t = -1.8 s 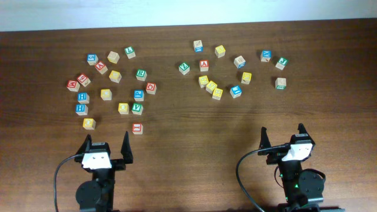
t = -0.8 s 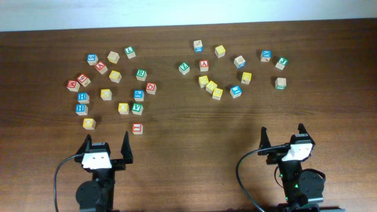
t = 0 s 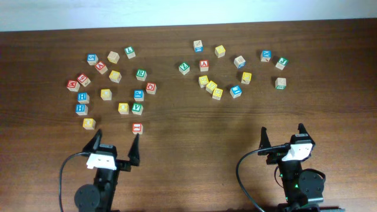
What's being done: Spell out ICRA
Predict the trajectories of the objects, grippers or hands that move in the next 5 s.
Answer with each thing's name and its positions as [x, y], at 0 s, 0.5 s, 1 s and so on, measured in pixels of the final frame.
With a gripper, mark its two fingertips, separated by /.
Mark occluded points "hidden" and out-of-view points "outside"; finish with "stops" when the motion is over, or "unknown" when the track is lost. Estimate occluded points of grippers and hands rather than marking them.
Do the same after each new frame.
robot's left gripper: [101, 131]/[133, 134] [103, 120]/[140, 135] [99, 97]/[134, 108] [90, 127]/[124, 120] [116, 139]/[147, 134] [118, 137]/[147, 132] [118, 135]/[146, 130] [126, 131]/[147, 127] [121, 126]/[148, 120] [126, 127]/[149, 124] [133, 127]/[144, 126]

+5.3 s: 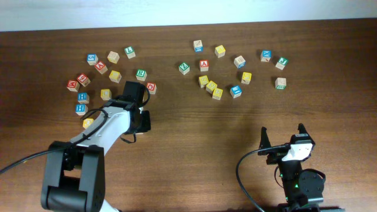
red letter I block: [137, 128] [141, 126] [145, 125] [153, 125] [172, 130] [188, 126] [194, 124] stops
robot's left gripper: [134, 128]/[143, 127] [135, 128]/[142, 127] [135, 129]/[141, 128] [146, 123]/[151, 121] [173, 132]/[179, 132] [173, 121]/[182, 120] [155, 109]/[184, 109] [140, 102]/[168, 107] [162, 97]/[183, 115] [165, 101]/[186, 118] [168, 103]/[190, 118]

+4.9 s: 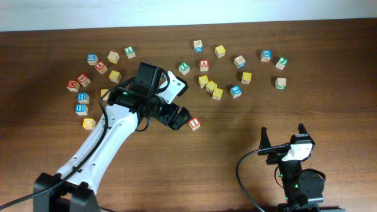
robot's left gripper: [165, 102]/[187, 118] [186, 112]/[202, 129] [188, 111]/[201, 124] [188, 113]/[200, 126] [188, 113]/[200, 126] [188, 114]/[200, 127] [187, 119]/[198, 130] [191, 121]/[197, 125] [165, 125]/[171, 125] [151, 131]/[152, 125] [151, 124]/[152, 116]

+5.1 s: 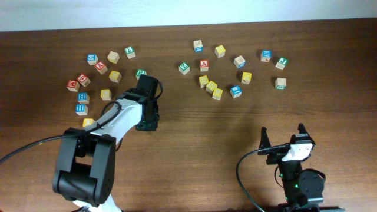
robot's left gripper: [151, 124]/[152, 116] [149, 126]/[150, 108] [120, 101]/[145, 91] [111, 96]/[139, 95] [107, 98]/[132, 95] [92, 102]/[116, 93] [85, 97]/[112, 85] [89, 84]/[113, 83] [97, 94]/[112, 92] [102, 95]/[108, 94] [107, 73]/[113, 73]

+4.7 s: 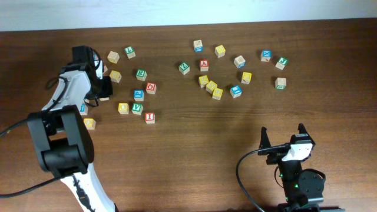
red letter I block: [150, 118] hidden hidden hidden hidden hidden [151, 119] [156, 123] [161, 128] stops
yellow letter C block: [104, 95] hidden [173, 125] stops
robot's left gripper: [101, 94]/[107, 93] [159, 107]/[165, 107] [166, 120]/[172, 119] [171, 126]/[178, 126] [167, 116]/[183, 116] [138, 119]/[153, 118] [145, 118]/[155, 118] [147, 119]/[153, 119] [159, 134]/[166, 133] [159, 128]/[166, 128] [159, 128]/[166, 128]

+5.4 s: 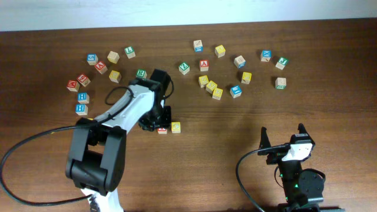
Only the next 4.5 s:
robot's left gripper: [154, 129]/[166, 129] [136, 86]/[154, 84] [118, 72]/[152, 68] [137, 76]/[159, 73] [127, 60]/[146, 59] [134, 73]/[147, 74] [138, 73]/[143, 74] [142, 73]/[147, 73] [189, 123]/[194, 123] [186, 124]/[192, 123]

